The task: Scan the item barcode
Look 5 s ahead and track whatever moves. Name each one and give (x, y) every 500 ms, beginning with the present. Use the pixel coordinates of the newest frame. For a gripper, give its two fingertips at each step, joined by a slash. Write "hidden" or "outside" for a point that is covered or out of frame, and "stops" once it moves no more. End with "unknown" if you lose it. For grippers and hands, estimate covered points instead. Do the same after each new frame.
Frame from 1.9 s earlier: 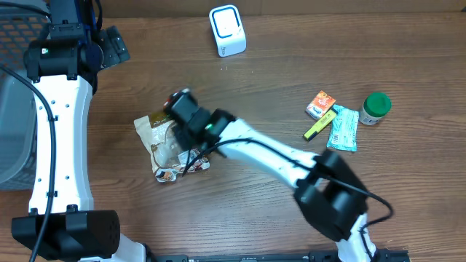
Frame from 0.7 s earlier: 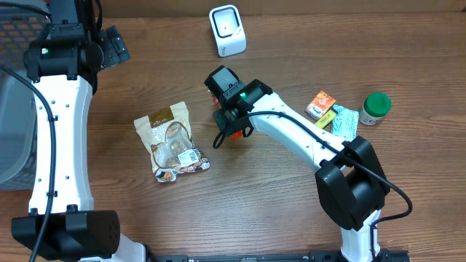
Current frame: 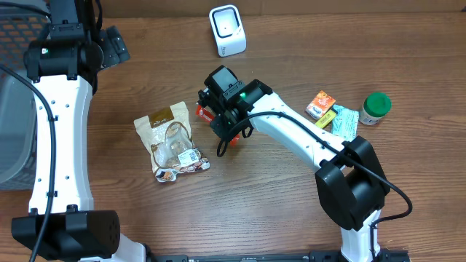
red stick packet: (218, 125) (225, 129) (232, 132) (237, 135) hidden (245, 117) (245, 116) (247, 118) (254, 123) (261, 128) (262, 129)
robot's right gripper: (225, 129)/(225, 129) (231, 127)/(241, 125) (238, 128)/(251, 126) (229, 136)/(229, 136) (244, 144)/(244, 144) (272, 99)/(272, 99) (236, 103)/(236, 103) (234, 109)/(235, 109) (236, 130)/(239, 130) (253, 138)/(260, 139) (253, 137)/(267, 137)

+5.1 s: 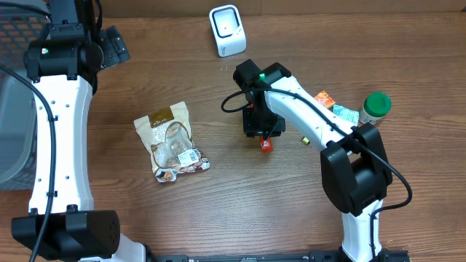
red stick packet: (262, 129) (262, 129) (262, 129) (262, 129) (262, 129) (262, 129) (262, 129) (264, 129) (252, 91) (240, 52) (239, 28)
robot's right gripper: (256, 136)/(268, 135) (250, 138)/(279, 135) (248, 136)/(281, 133) (259, 136)/(273, 135) (258, 137)/(274, 135) (256, 139)/(272, 137) (260, 140)/(272, 138) (264, 143)/(275, 141) (271, 143)/(271, 143) (246, 72)/(246, 72) (246, 38)/(246, 38)

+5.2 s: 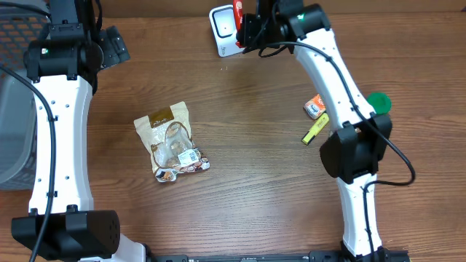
red stick packet: (238, 18) (221, 28) (227, 33) (233, 38) (247, 48) (293, 80) (318, 102) stops
beige snack pouch: (171, 142) (171, 142) (171, 142) (171, 142) (171, 142) (171, 142) (171, 142) (171, 142) (171, 142) (184, 138) (207, 130)
robot's right gripper: (239, 37)/(239, 37) (230, 51)/(230, 51) (238, 52)/(239, 52) (239, 53)/(239, 53) (256, 66)/(256, 66) (313, 85)/(314, 85) (319, 112)/(344, 114) (253, 113)/(273, 111) (164, 133)/(181, 122) (170, 150)/(188, 137) (222, 138)/(243, 132)

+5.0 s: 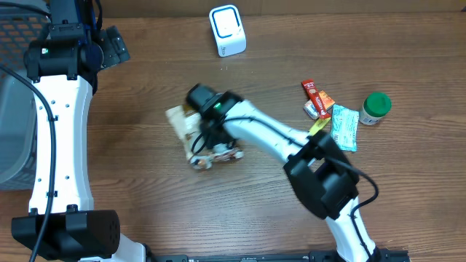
beige snack pouch: (204, 132) (225, 125) (220, 129) (217, 131) (217, 131) (216, 131) (214, 133) (207, 144) (206, 145) (208, 144) (209, 142)
robot's right gripper: (218, 140)/(239, 133) (224, 143)/(246, 147) (192, 152)/(204, 158) (212, 102)/(235, 96) (222, 118)/(249, 110) (216, 120)/(246, 111) (217, 134)/(247, 126) (218, 138)/(245, 135) (214, 131)/(241, 123) (211, 143)/(238, 131) (227, 140)/(230, 139)

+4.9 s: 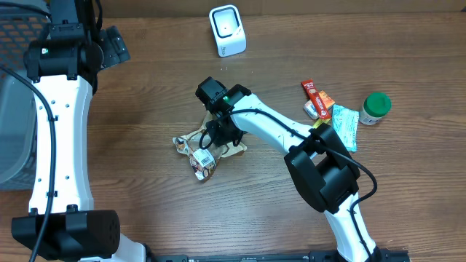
beige snack pouch: (209, 143) (207, 136) (202, 136) (201, 136) (208, 133) (217, 129) (226, 87) (233, 45) (246, 6) (246, 9) (240, 10)
robot's right gripper: (226, 139)/(228, 139) (221, 123)/(230, 121) (214, 122)/(234, 117) (210, 115)/(233, 110) (209, 135)/(228, 131) (238, 120)/(241, 120) (245, 85)/(249, 85) (250, 38)/(254, 39) outside (252, 2)/(255, 1) (250, 1)/(254, 0)

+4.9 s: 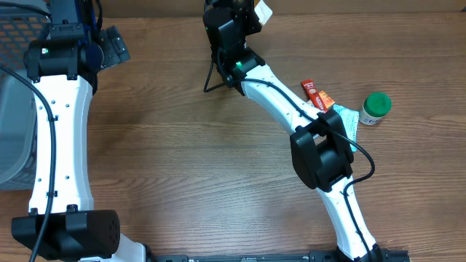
beige snack pouch: (240, 10) (241, 10) (239, 11) (231, 15) (222, 19) (220, 20) (218, 20) (221, 21) (238, 38) (277, 77) (307, 106)
robot's right gripper: (249, 2)/(252, 1) (251, 5)/(254, 4) (242, 9)/(245, 8) (229, 20)/(232, 18) (222, 24)/(225, 23) (216, 24)/(219, 23) (215, 27)/(218, 26) (218, 32)/(220, 31) (240, 42)/(243, 40) (288, 86)/(315, 76) (299, 85)/(336, 83)

